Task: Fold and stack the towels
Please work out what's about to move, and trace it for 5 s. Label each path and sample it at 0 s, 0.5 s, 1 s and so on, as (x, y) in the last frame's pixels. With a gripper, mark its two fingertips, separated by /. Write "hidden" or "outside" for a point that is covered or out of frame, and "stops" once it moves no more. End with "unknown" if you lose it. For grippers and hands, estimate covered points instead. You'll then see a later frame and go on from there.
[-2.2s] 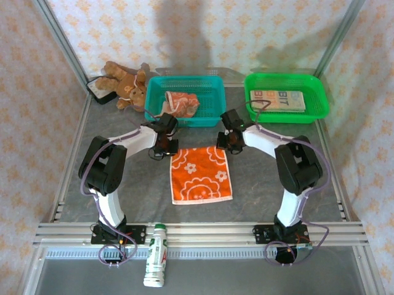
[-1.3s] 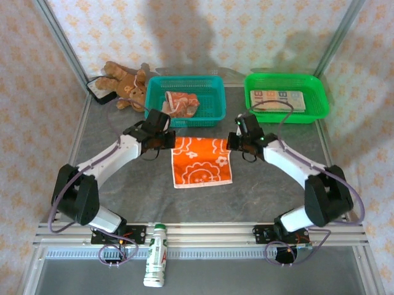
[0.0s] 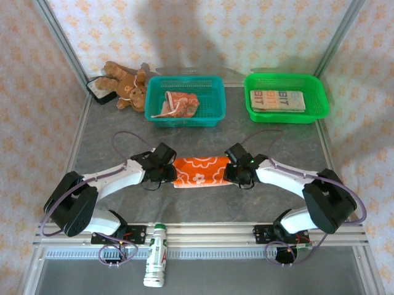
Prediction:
orange flower-pattern towel: (201, 172) (202, 173) (203, 175) (205, 178) (205, 177) (205, 177) (212, 165) (223, 144) (234, 124) (246, 99) (251, 92)
robot's left gripper: (167, 177)/(173, 176) (171, 178)/(171, 178) (173, 178)/(173, 178) (171, 191)/(178, 189) (173, 182)/(181, 181) (174, 183)/(181, 182) (172, 176)/(183, 175) (161, 164)/(182, 159) (156, 164)/(178, 159) (157, 160)/(178, 155) (159, 159)/(181, 154)
robot's right gripper: (227, 176)/(234, 178) (231, 177)/(231, 177) (233, 174)/(233, 174) (231, 179)/(238, 181) (225, 172)/(236, 173) (227, 173)/(233, 173) (235, 169)/(235, 169) (249, 130)/(250, 130) (248, 104)/(248, 104) (262, 79)/(262, 79) (273, 80)/(273, 80)

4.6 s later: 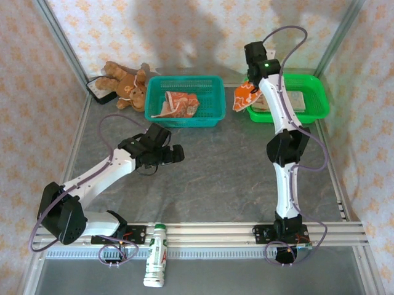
orange flower-pattern towel: (248, 94) (252, 92) (268, 94) (273, 96) (272, 95) (275, 95) stops
robot's left gripper: (158, 160)/(179, 155) (159, 159)/(181, 154) (158, 158)/(181, 154) (159, 157)/(181, 153) (160, 156)/(182, 152) (159, 157)/(181, 152) (153, 143)/(176, 140) (151, 112)/(170, 109) (166, 110)/(186, 109) (177, 109)/(177, 109) (169, 67)/(169, 67)
robot's right gripper: (266, 77)/(266, 77) (273, 82)/(274, 82) (286, 87)/(286, 87) (287, 84)/(287, 84) (284, 81)/(285, 81) (276, 80)/(295, 85) (274, 74)/(295, 81) (254, 85)/(275, 94) (256, 104)/(277, 113) (255, 107)/(275, 118) (248, 106)/(267, 117)

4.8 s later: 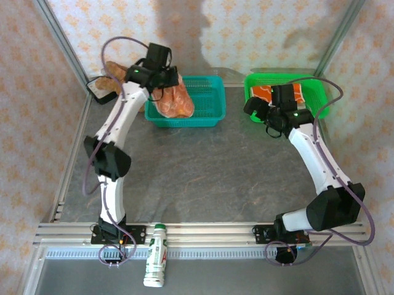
orange rabbit-pattern towel: (173, 98) (178, 120) (183, 143) (188, 165) (185, 166) (185, 165) (187, 164) (189, 163) stops
robot's left gripper: (171, 79)/(171, 79) (198, 88)/(199, 88) (204, 121)/(206, 121) (166, 153)/(179, 149) (152, 151)/(172, 147) (146, 159)/(165, 155) (152, 191)/(160, 189) (155, 200)/(160, 198) (157, 202)/(158, 202) stops
robot's right gripper: (250, 108)/(269, 118) (246, 106)/(265, 116) (246, 111)/(266, 121) (227, 126)/(247, 132) (204, 165)/(204, 165) (216, 157)/(216, 157) (211, 155)/(215, 155) (215, 171)/(220, 171) (213, 174)/(219, 174) (207, 190)/(215, 189) (208, 193)/(211, 192)

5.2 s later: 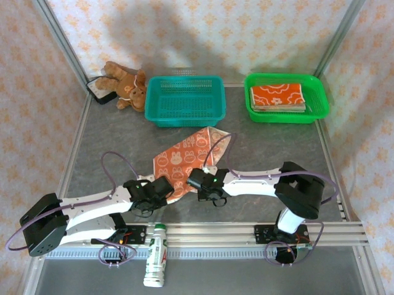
orange rabbit-pattern towel: (190, 162) (198, 154) (201, 132) (203, 110) (201, 136) (202, 144) (203, 150) (204, 160) (204, 163) (203, 165) (203, 166)
robot's left gripper: (158, 201)/(158, 201) (164, 169)/(164, 169) (159, 104)/(159, 104) (162, 77)/(162, 77) (155, 110)/(155, 110) (158, 109)/(158, 109) (171, 112)/(171, 112) (170, 139)/(170, 139) (172, 162)/(172, 162) (173, 176)/(173, 176) (175, 185)/(175, 185)
robot's right gripper: (208, 192)/(208, 192) (219, 163)/(219, 163) (236, 95)/(236, 95) (239, 73)/(239, 73) (254, 103)/(254, 103) (238, 103)/(238, 103) (233, 105)/(233, 105) (233, 132)/(233, 132) (233, 153)/(233, 153) (236, 169)/(236, 169) (236, 180)/(236, 180)

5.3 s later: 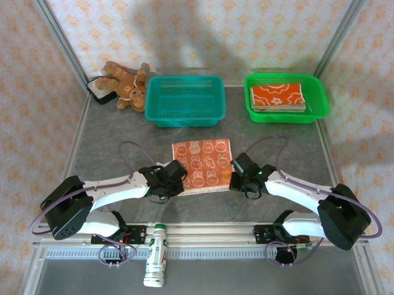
orange rabbit-pattern towel: (203, 167) (205, 168) (206, 169) (206, 170) (205, 175) (203, 179) stops
robot's left gripper: (177, 189)/(177, 189) (180, 185)/(180, 185) (180, 193)/(184, 192) (173, 190)/(185, 187) (184, 175)/(185, 175) (175, 185)/(177, 185) (174, 166)/(174, 166) (173, 158)/(173, 158) (171, 154)/(172, 154) stops
robot's right gripper: (236, 184)/(236, 184) (238, 182)/(238, 182) (238, 186)/(242, 186) (236, 181)/(244, 182) (225, 171)/(226, 171) (222, 185)/(223, 185) (224, 162)/(224, 162) (227, 155)/(227, 155) (226, 154)/(229, 154) (227, 151)/(233, 152) (226, 150)/(232, 151)

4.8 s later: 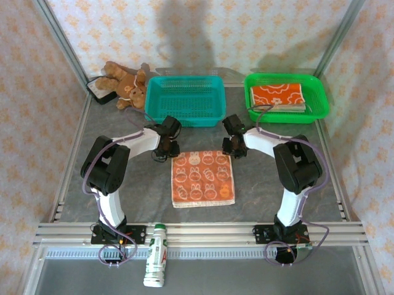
robot's left gripper: (169, 155)/(174, 155) (170, 156)/(173, 155) (173, 154)/(173, 154) (173, 144)/(173, 144) (170, 155)/(170, 155) (163, 177)/(176, 176) (164, 179)/(170, 178) (171, 178)/(172, 178) (170, 181)/(171, 181) (170, 178)/(170, 178) (170, 181)/(170, 181)
robot's right gripper: (227, 152)/(233, 153) (225, 151)/(231, 151) (227, 150)/(227, 150) (228, 141)/(228, 141) (231, 155)/(231, 155) (225, 171)/(238, 172) (231, 175)/(238, 176) (229, 177)/(232, 178) (229, 177)/(231, 177) (231, 174)/(231, 174) (234, 175)/(234, 175)

